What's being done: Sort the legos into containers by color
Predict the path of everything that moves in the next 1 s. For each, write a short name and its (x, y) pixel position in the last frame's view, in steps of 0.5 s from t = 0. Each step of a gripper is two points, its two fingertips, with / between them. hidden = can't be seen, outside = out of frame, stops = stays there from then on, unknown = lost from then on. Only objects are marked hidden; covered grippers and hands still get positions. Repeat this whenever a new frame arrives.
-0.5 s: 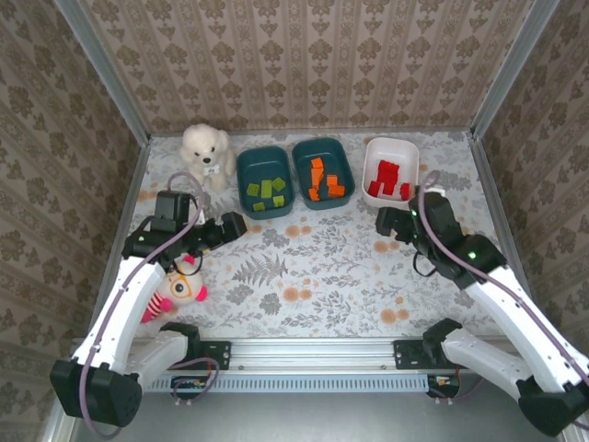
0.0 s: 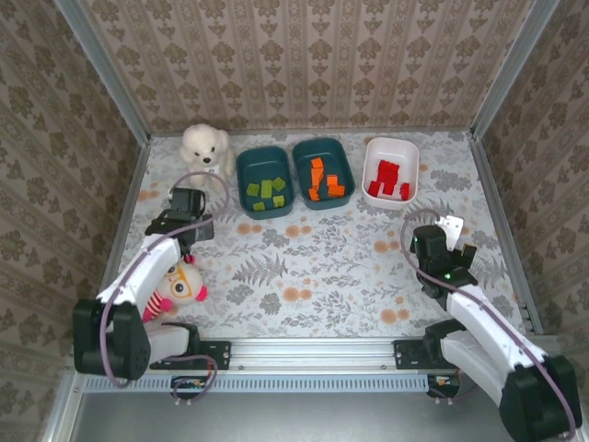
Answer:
robot's left gripper: (164, 229)/(199, 225) (172, 218)/(204, 214) (174, 222)/(205, 219)
robot's right gripper: (428, 233)/(464, 245) (418, 214)/(452, 223) (411, 205)/(444, 211)

